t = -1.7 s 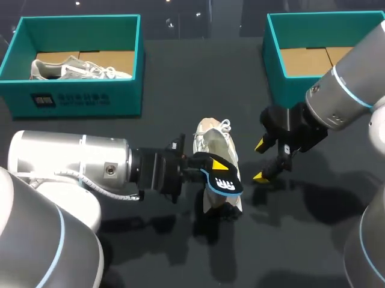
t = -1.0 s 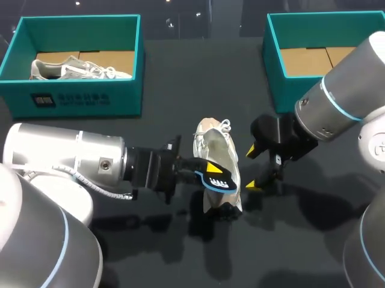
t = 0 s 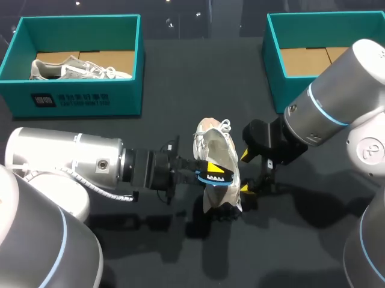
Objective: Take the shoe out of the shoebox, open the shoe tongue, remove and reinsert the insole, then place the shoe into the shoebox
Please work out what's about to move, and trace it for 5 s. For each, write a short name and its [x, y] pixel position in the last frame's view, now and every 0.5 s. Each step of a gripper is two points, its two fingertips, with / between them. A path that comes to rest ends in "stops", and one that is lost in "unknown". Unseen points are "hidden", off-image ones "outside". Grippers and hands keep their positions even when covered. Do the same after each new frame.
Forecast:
black and blue insole: [214, 174] [217, 174] [220, 174] [223, 175] [223, 173] [226, 171] [228, 169] [228, 167] stops
robot's left gripper: [222, 175]/[222, 177] [226, 178]/[226, 180] [233, 178]/[233, 180] [234, 177]/[234, 179] [235, 177]/[234, 179] [240, 176]/[240, 179] [241, 175]/[241, 177] [240, 172]/[241, 175] [238, 169]/[238, 172] stops

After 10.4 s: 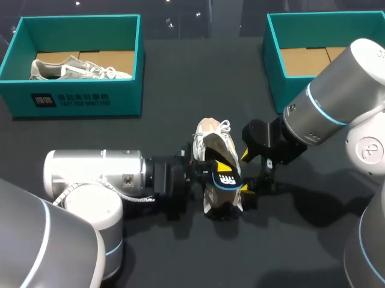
black and blue insole: [221, 168] [221, 164] [220, 162] [220, 162] [221, 162] [220, 161] stops
robot's left gripper: [231, 172]/[230, 174] [229, 168]/[229, 170] [233, 164]/[232, 171] [229, 165]/[228, 175] [229, 171]/[229, 173] [227, 170]/[227, 171] [233, 164]/[232, 172] [229, 173]/[229, 174] [229, 169]/[229, 171] [234, 167]/[233, 174] [232, 175]/[231, 177]

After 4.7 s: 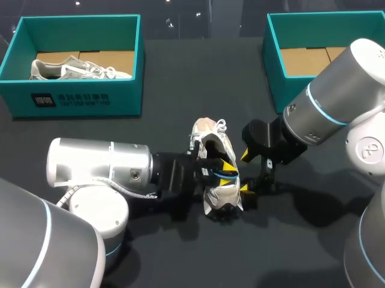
robot's left gripper: [235, 171]/[234, 179] [229, 174]/[229, 176] [233, 172]/[233, 176] [231, 168]/[229, 180] [229, 170]/[225, 182] [220, 170]/[215, 183] [209, 164]/[203, 178] [195, 159]/[187, 172] [171, 153]/[171, 153] [168, 153]/[168, 153] [178, 148]/[177, 148]
robot's right gripper: [244, 192]/[244, 164] [244, 192]/[244, 164] [244, 192]/[244, 164] [244, 192]/[244, 164] [244, 192]/[244, 164] [244, 192]/[244, 164] [260, 186]/[259, 159] [278, 185]/[276, 157] [281, 186]/[279, 158] [292, 185]/[290, 158] [326, 184]/[323, 157]

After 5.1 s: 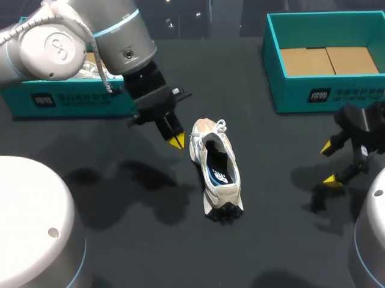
robot's left gripper: [180, 147]/[180, 147] [204, 143]/[204, 143] [212, 148]/[212, 148] [213, 162]/[213, 162] [213, 172]/[213, 172] [215, 175]/[215, 175] [212, 177]/[212, 177] [214, 181]/[214, 181] [210, 181]/[210, 181] [215, 182]/[215, 182] [207, 185]/[207, 185]

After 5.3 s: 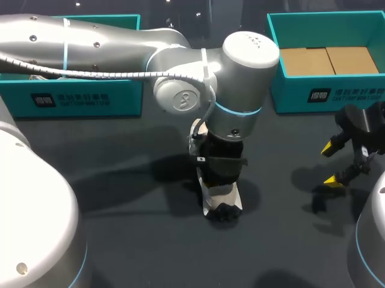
robot's left gripper: [209, 188]/[208, 188] [213, 176]/[213, 176] [213, 178]/[212, 178] [210, 182]/[210, 182] [214, 185]/[214, 185] [207, 184]/[206, 184] [214, 188]/[214, 188] [219, 184]/[218, 184] [214, 193]/[214, 193] [225, 188]/[225, 188] [221, 171]/[221, 171]

